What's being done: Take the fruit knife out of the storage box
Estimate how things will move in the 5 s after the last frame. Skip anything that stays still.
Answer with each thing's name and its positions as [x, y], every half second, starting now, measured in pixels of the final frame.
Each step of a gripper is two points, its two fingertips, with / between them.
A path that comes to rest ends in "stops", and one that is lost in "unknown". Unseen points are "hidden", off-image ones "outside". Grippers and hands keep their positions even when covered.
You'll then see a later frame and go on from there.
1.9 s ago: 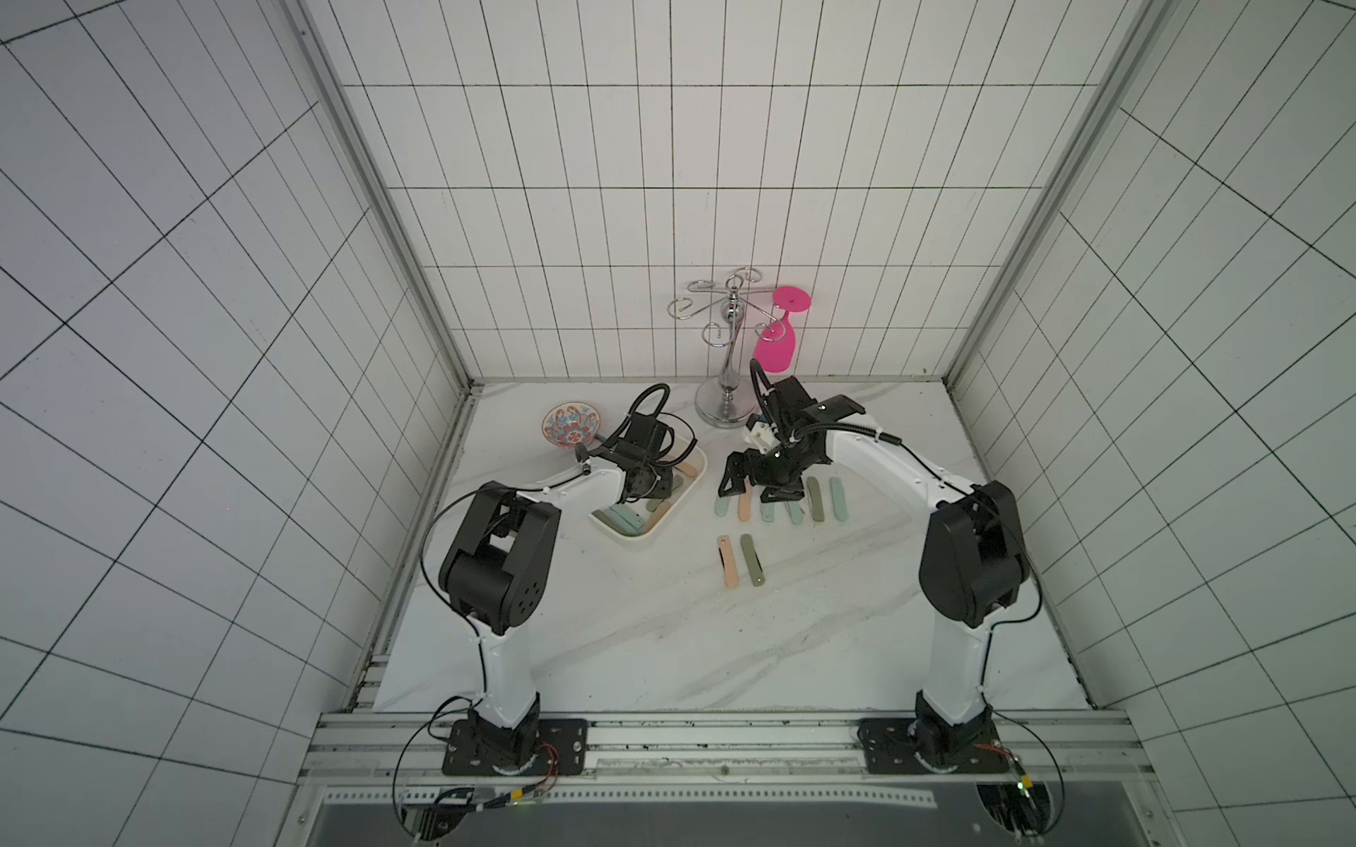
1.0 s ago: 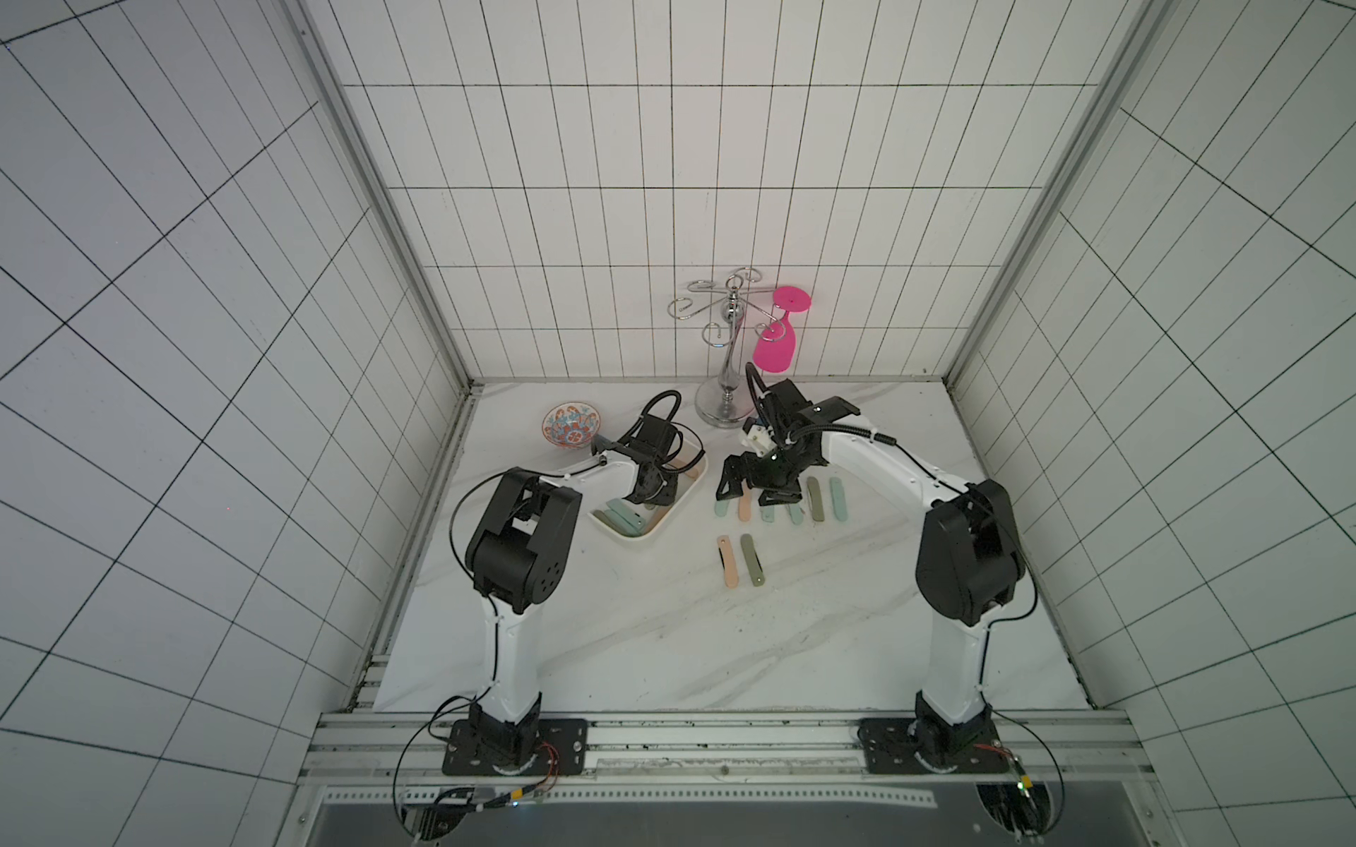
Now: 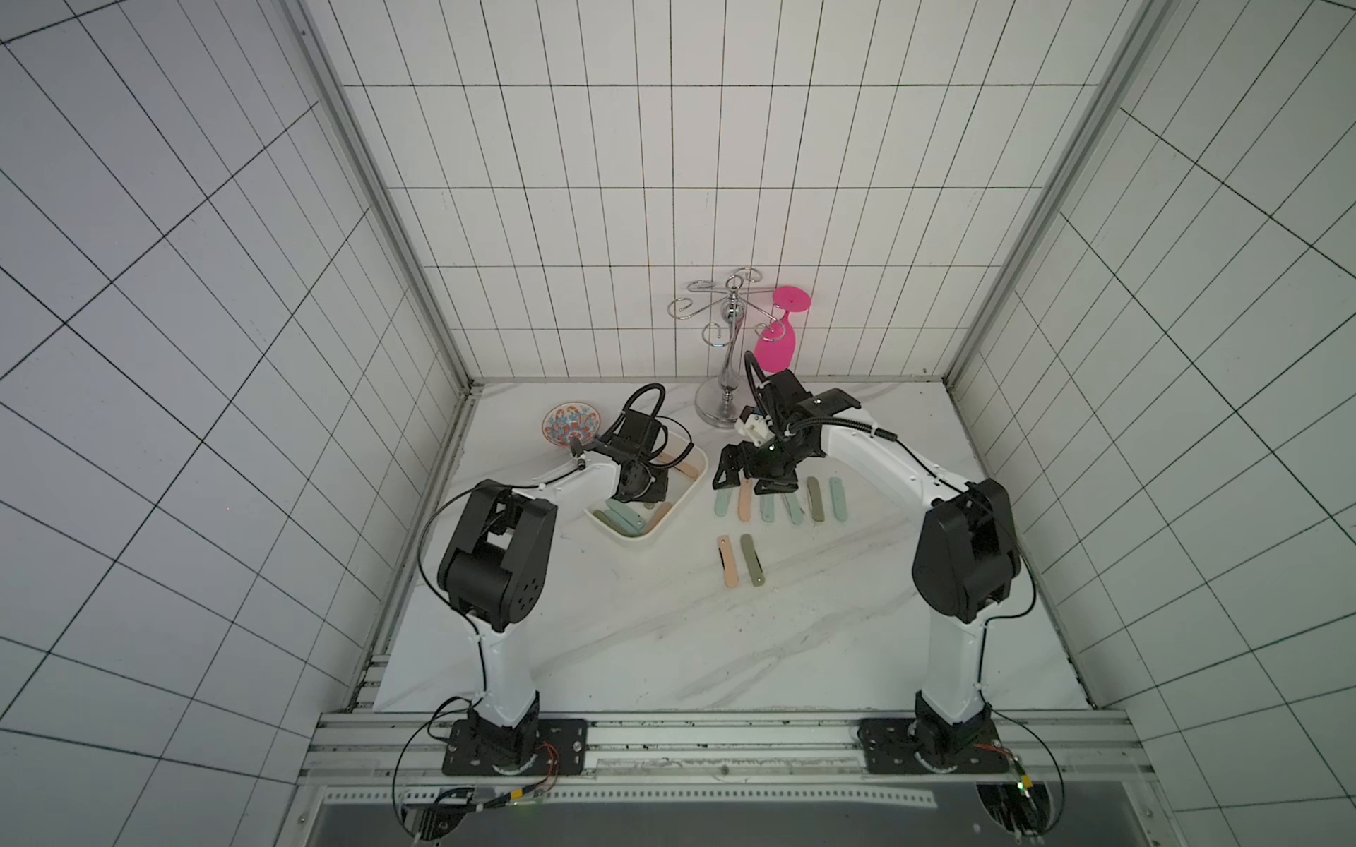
olive green fruit knife: [642, 506] [654, 498] [665, 491] [671, 489] [674, 489] [680, 489] [698, 499] [739, 514] [776, 524] [783, 534] [778, 545]
left gripper: [638, 502]/[646, 498] [653, 492]/[660, 487] [665, 488]/[670, 481] [671, 488]/[675, 480] [669, 488]/[674, 478] [661, 489]/[669, 475] stops
right gripper: [714, 487]/[756, 493] [697, 469]/[730, 477] [681, 459]/[703, 468] [671, 462]/[684, 469] [672, 466]/[679, 470] [676, 466]/[683, 470] [692, 476]/[698, 480] [733, 492]/[741, 495] [770, 503]/[778, 504] [777, 514]/[785, 515] [772, 526]/[780, 528]

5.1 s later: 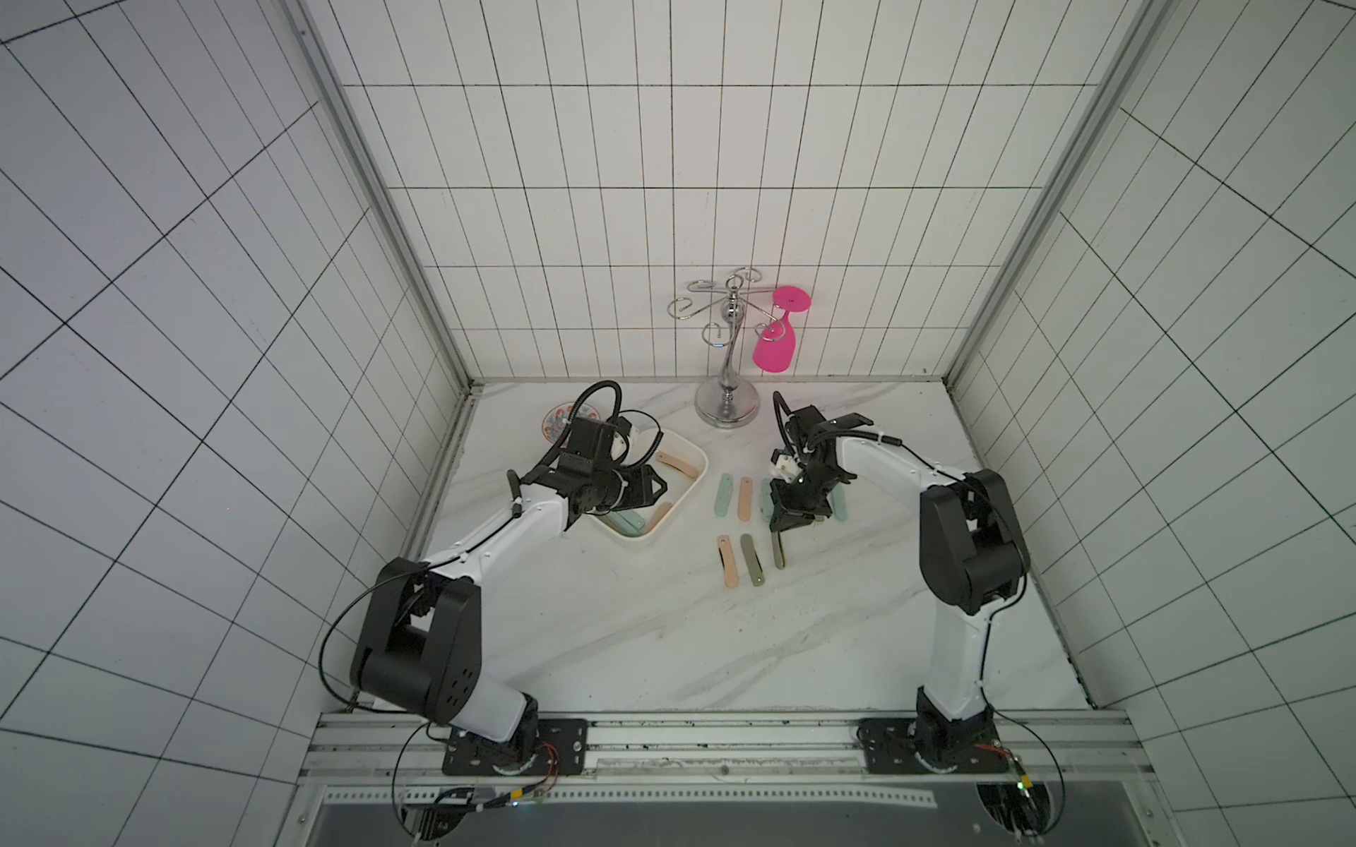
left gripper: [659, 495]/[667, 483] [661, 494]/[669, 483] [661, 492]/[670, 481] [661, 491]/[670, 481] [649, 498]/[660, 488] [629, 510]/[645, 501] [612, 521]/[629, 513] [610, 523]/[625, 515] [618, 518]/[630, 512] stops
right gripper: [771, 527]/[780, 529] [771, 532]/[780, 534] [770, 539]/[778, 541] [769, 542]/[782, 544] [767, 534]/[791, 536] [763, 519]/[803, 523] [759, 519]/[803, 519] [759, 517]/[803, 517] [757, 516]/[802, 516] stops

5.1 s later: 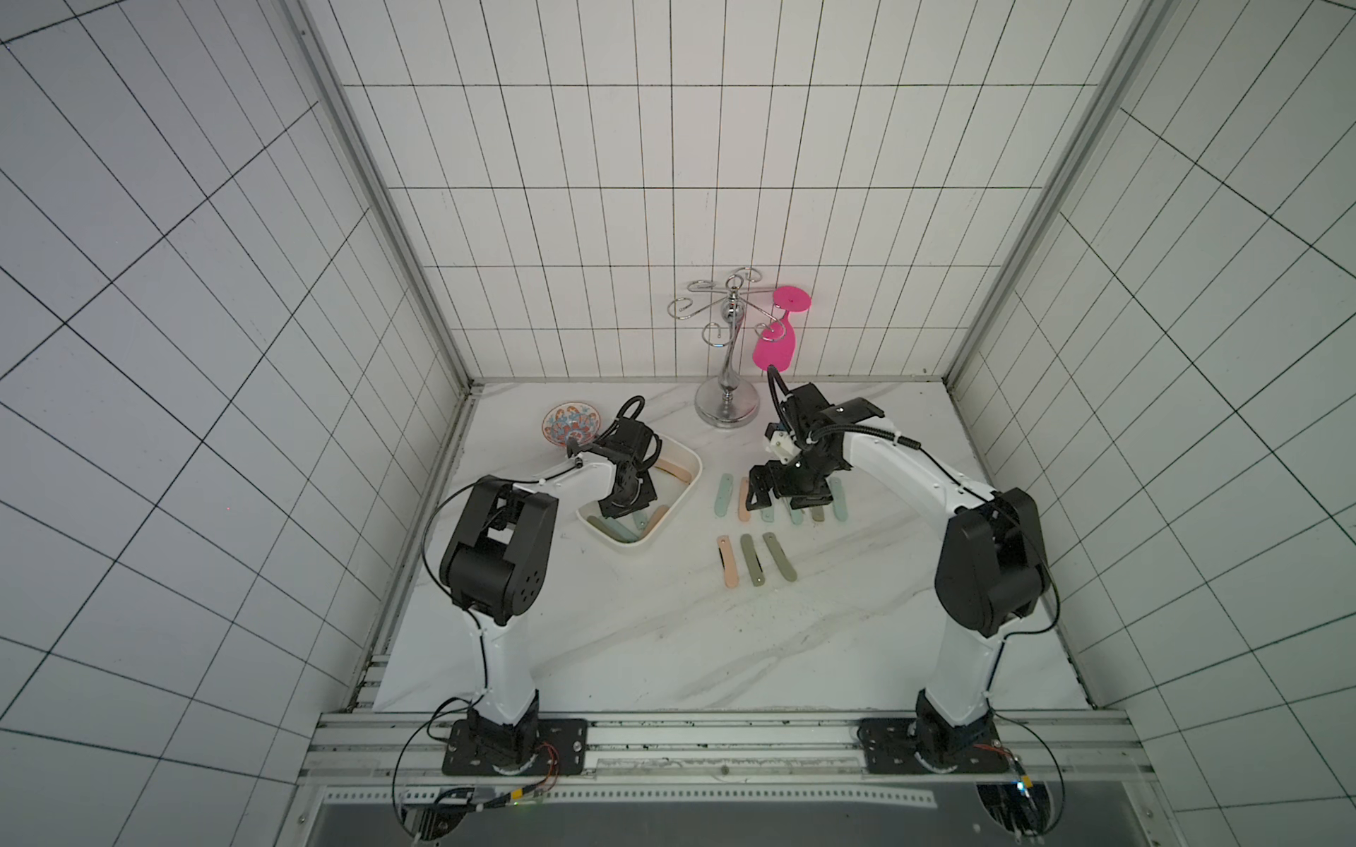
mint green fruit knife: [631, 517] [633, 502] [655, 488] [665, 486] [665, 487] [665, 487] [665, 487] [663, 489] [660, 490] [650, 496] [646, 500]
left gripper: [623, 512]/[631, 508] [625, 499]/[635, 493] [631, 488]/[643, 478] [635, 493]/[649, 484] [641, 487]/[658, 479] [647, 489]/[663, 481] [649, 491]/[663, 485] [650, 487]/[661, 483] [649, 485]/[658, 481] [642, 489]/[650, 485] [639, 492]/[648, 489]
right gripper: [748, 508]/[792, 508] [731, 505]/[774, 503] [713, 495]/[743, 496] [703, 490]/[733, 493] [705, 483]/[741, 485] stops

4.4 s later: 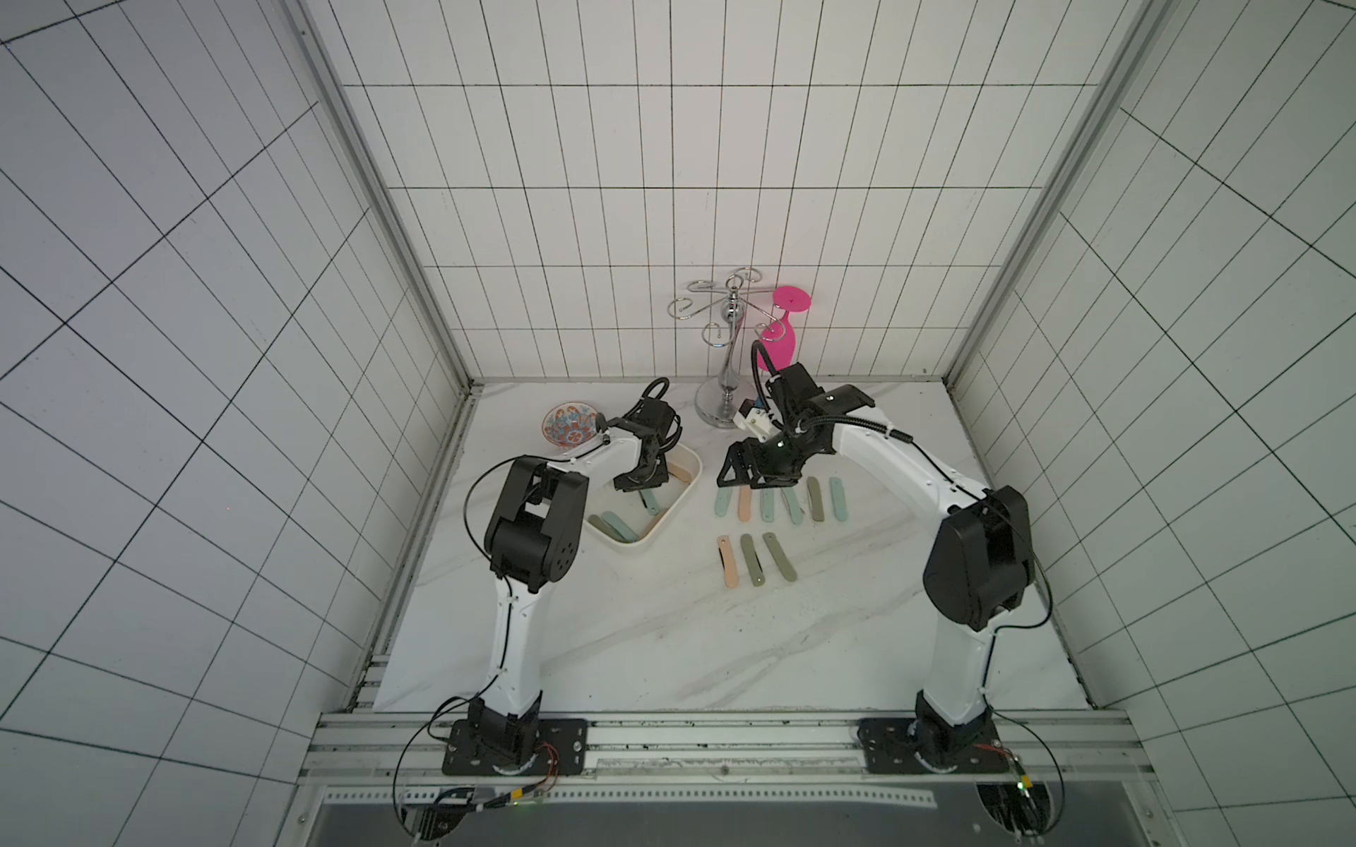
mint green fruit knife: [650, 495] [646, 500] [642, 504] [639, 497] [644, 484] [654, 481] [662, 480] [670, 479] [691, 472] [797, 519] [803, 548]
left gripper: [642, 489]/[650, 485] [640, 492]/[648, 488] [637, 494]/[646, 491] [635, 485]/[643, 483] [640, 470]/[648, 467] [650, 465]/[658, 459] [656, 463]/[665, 456] [661, 462]/[670, 453] [663, 462]/[674, 447] [657, 476]/[665, 464] [659, 481]/[667, 468]
right gripper: [716, 485]/[752, 487] [714, 486]/[750, 488] [713, 487]/[747, 489] [708, 486]/[739, 488] [688, 482]/[712, 487] [665, 479]/[685, 485] [660, 481]/[674, 487] [661, 485]/[670, 489] [686, 485]/[693, 489] [784, 529]/[792, 534] [792, 559]/[803, 563]

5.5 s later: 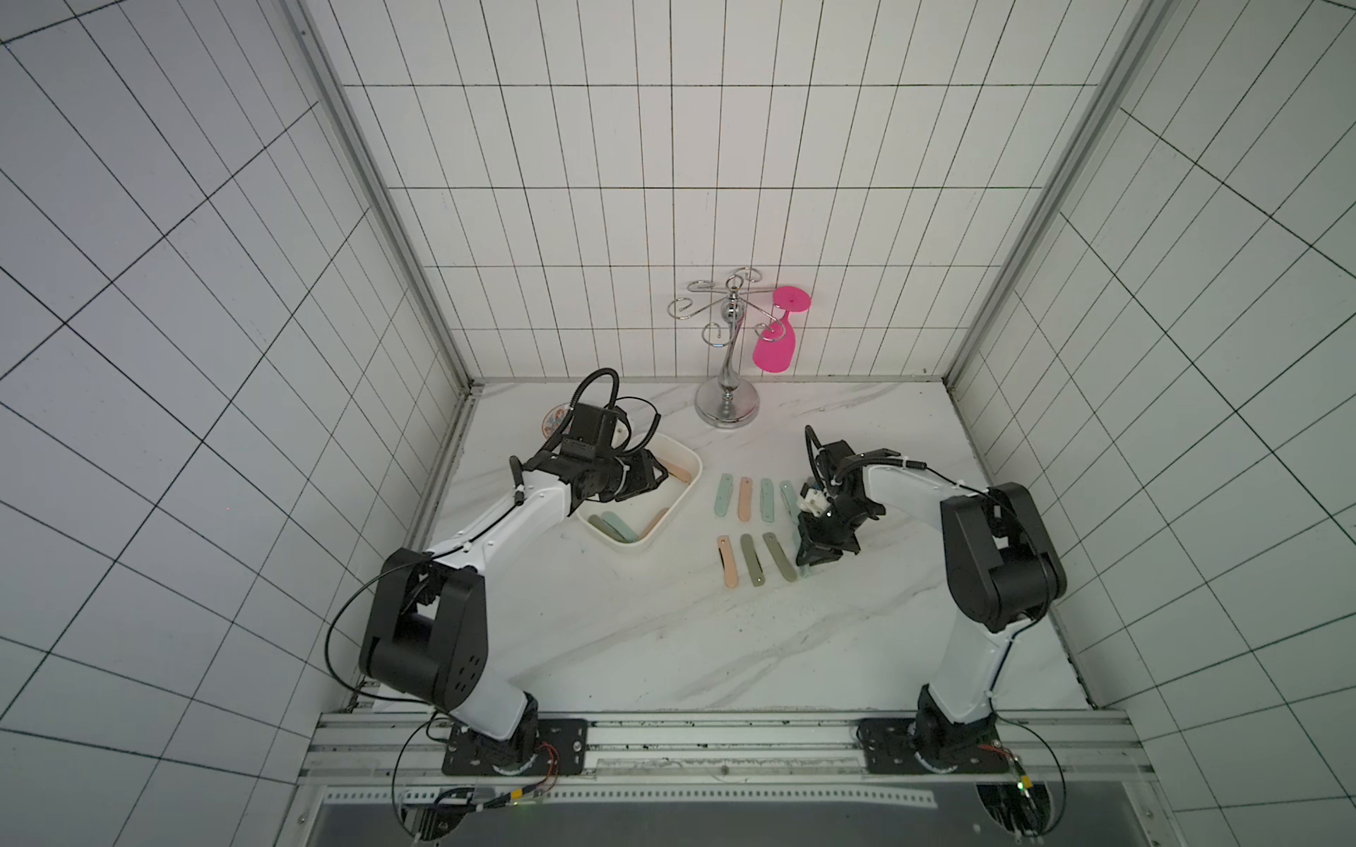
left gripper: [661, 483]/[670, 472] [661, 485]/[670, 474] [661, 485]/[670, 474] [651, 488]/[661, 478] [626, 513]/[642, 504] [612, 530]/[630, 522] [612, 533]/[628, 524] [617, 529]/[630, 522] [621, 522]/[632, 518] [624, 517]/[635, 513] [627, 507]/[638, 503]
right gripper: [794, 561]/[805, 565] [797, 563]/[811, 567] [800, 561]/[822, 566] [789, 539]/[824, 543] [772, 524]/[816, 527] [765, 523]/[811, 523] [764, 523]/[811, 523] [763, 519]/[811, 519] [762, 513]/[809, 515] [757, 508]/[803, 510] [744, 502]/[791, 504]

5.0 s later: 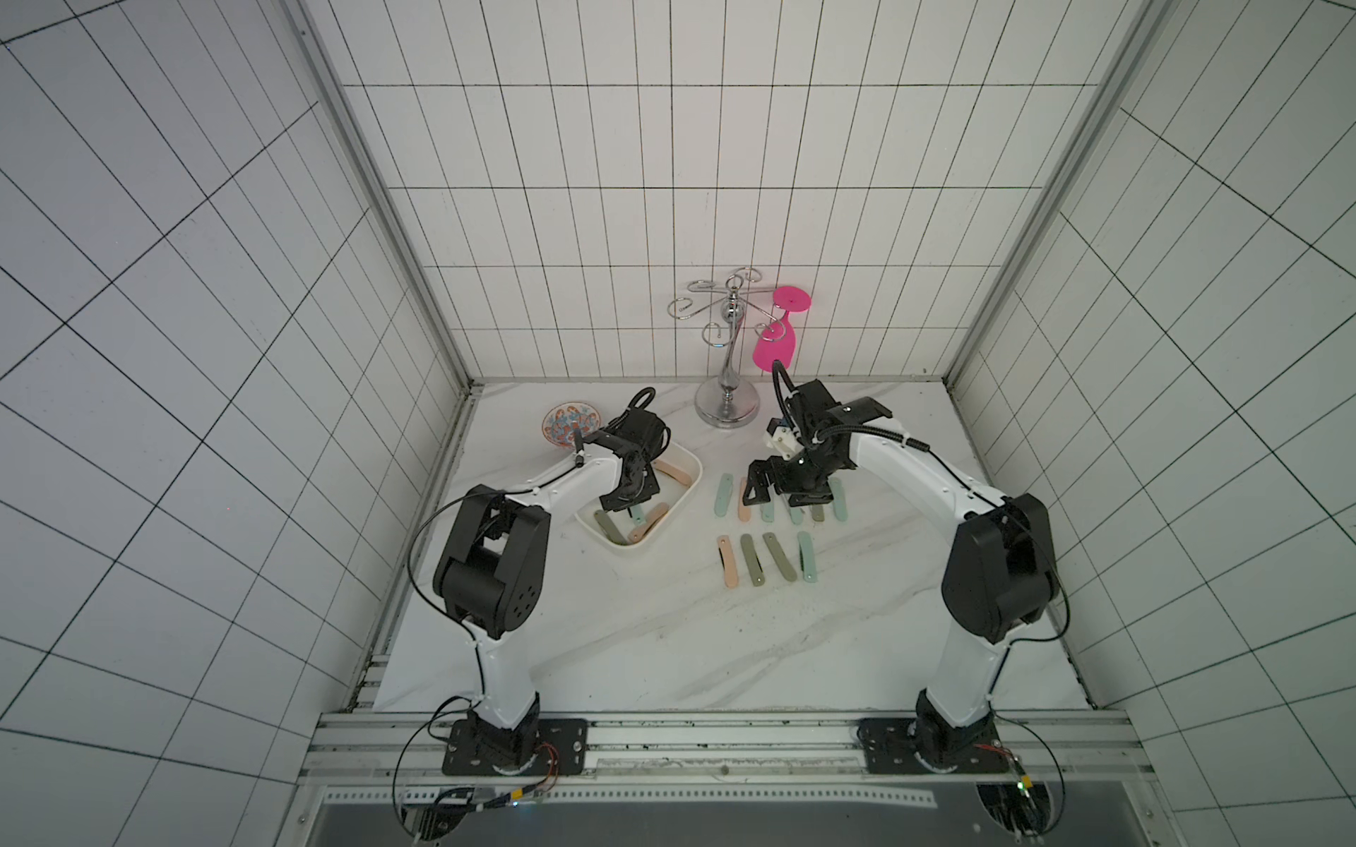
mint green fruit knife: [634, 506] [644, 494] [654, 482] [663, 480] [668, 482] [704, 496] [756, 516] [807, 536] [829, 552] stops
left gripper: [627, 506]/[638, 502] [638, 493]/[649, 488] [649, 481]/[660, 475] stops
right gripper: [744, 502]/[790, 504] [716, 494]/[753, 497] [689, 486]/[716, 489] [670, 482]/[690, 488] [663, 484]/[676, 489] [696, 500]/[706, 504] [748, 521]/[758, 526] [800, 543]/[809, 548] [823, 562]/[833, 565] [824, 569]/[840, 571] [826, 567]/[852, 572]

